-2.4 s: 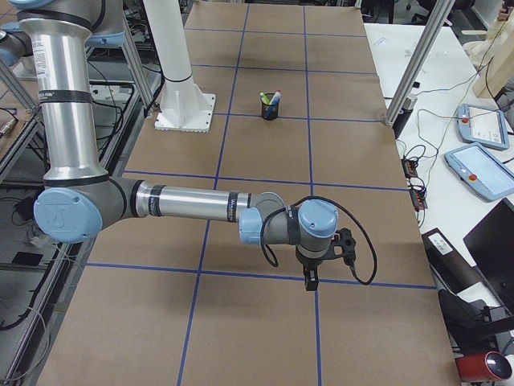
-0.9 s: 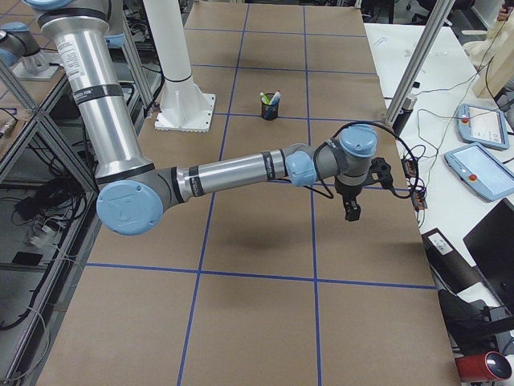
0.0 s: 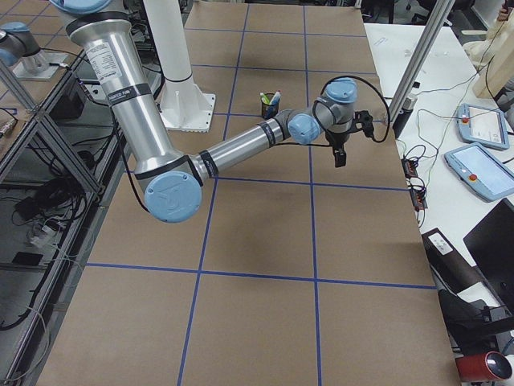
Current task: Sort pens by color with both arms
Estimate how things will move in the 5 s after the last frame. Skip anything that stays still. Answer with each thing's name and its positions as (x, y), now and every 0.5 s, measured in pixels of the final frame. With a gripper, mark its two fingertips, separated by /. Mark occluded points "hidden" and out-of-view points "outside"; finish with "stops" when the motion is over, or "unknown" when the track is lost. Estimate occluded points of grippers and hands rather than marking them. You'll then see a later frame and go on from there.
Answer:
robot's left gripper: outside outside/(295, 2) outside/(294, 3) outside/(294, 3) (295, 0)/(293, 5) stops
robot's right gripper: (328, 139)/(334, 159) (319, 113)/(326, 131) (321, 94)/(323, 110) (320, 90)/(318, 105) (309, 90)/(310, 103) (300, 89)/(304, 101) (295, 89)/(302, 100) (290, 91)/(298, 101) (283, 92)/(291, 102) (278, 93)/(286, 103) (278, 94)/(286, 104)

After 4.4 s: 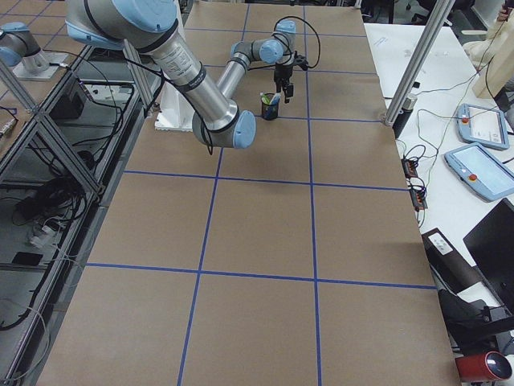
robot's right gripper: (279, 93)/(287, 103) (278, 94)/(286, 104) (278, 95)/(286, 104) (279, 96)/(287, 105) (281, 100)/(290, 109) (281, 101)/(290, 110) (280, 96)/(289, 106) (281, 87)/(283, 99) (279, 86)/(274, 98) (281, 85)/(274, 95) (278, 84)/(270, 93)

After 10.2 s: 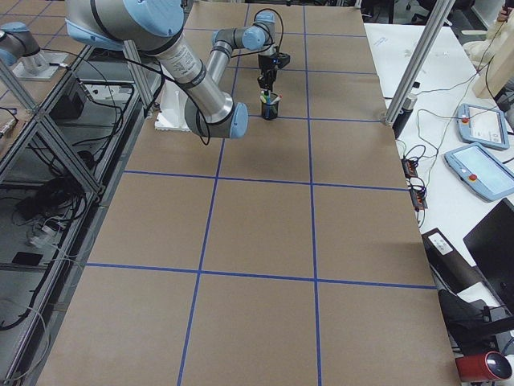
blue highlighter pen: (270, 106) (270, 106) (270, 105) (269, 102) (269, 97) (271, 93) (287, 89) (303, 85) (319, 95) (321, 104) (320, 113)
robot's right gripper: (270, 93)/(266, 96) (270, 94)/(266, 97) (269, 95)/(267, 97) (269, 95)/(267, 96) (268, 91)/(266, 92) (265, 80)/(263, 81) (273, 71)/(272, 73) (295, 72)/(294, 75) (314, 86)/(313, 89) (324, 104)/(324, 106) (320, 111)/(320, 113)

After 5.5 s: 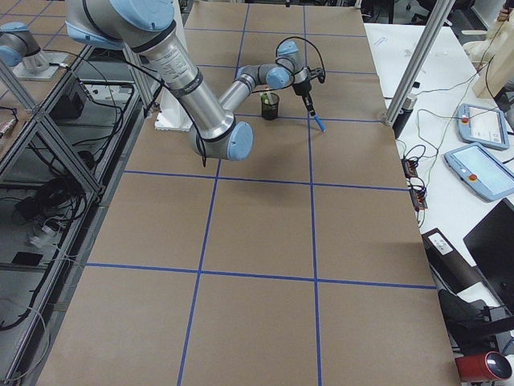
blue highlighter pen: (318, 121) (308, 126) stops
robot's left gripper: (289, 3)/(286, 8) (289, 3)/(286, 8) (294, 5)/(292, 9) (296, 17)/(297, 21) (286, 42)/(289, 48) (276, 61)/(279, 68) (270, 73)/(271, 80) (266, 83)/(265, 89) (267, 85)/(265, 90) stops
robot's right gripper: (313, 113)/(314, 115) (308, 109)/(310, 115) (308, 107)/(313, 119) (313, 116)/(320, 131) stops

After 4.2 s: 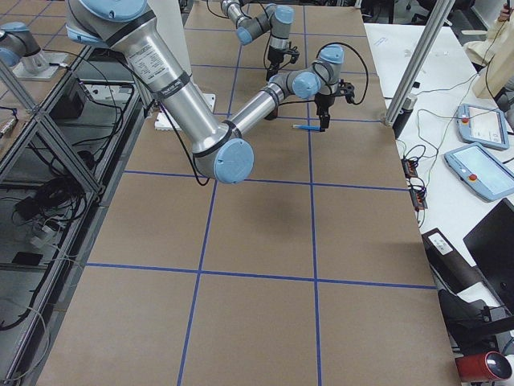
robot's left gripper: (270, 84)/(267, 89) (273, 83)/(269, 88) (270, 86)/(265, 91) (268, 88)/(264, 92) (266, 90)/(264, 93) (265, 91)/(264, 93) (266, 92)/(264, 93) (266, 91)/(264, 93) (263, 85)/(262, 87) (266, 77)/(265, 79) (279, 72)/(278, 73)

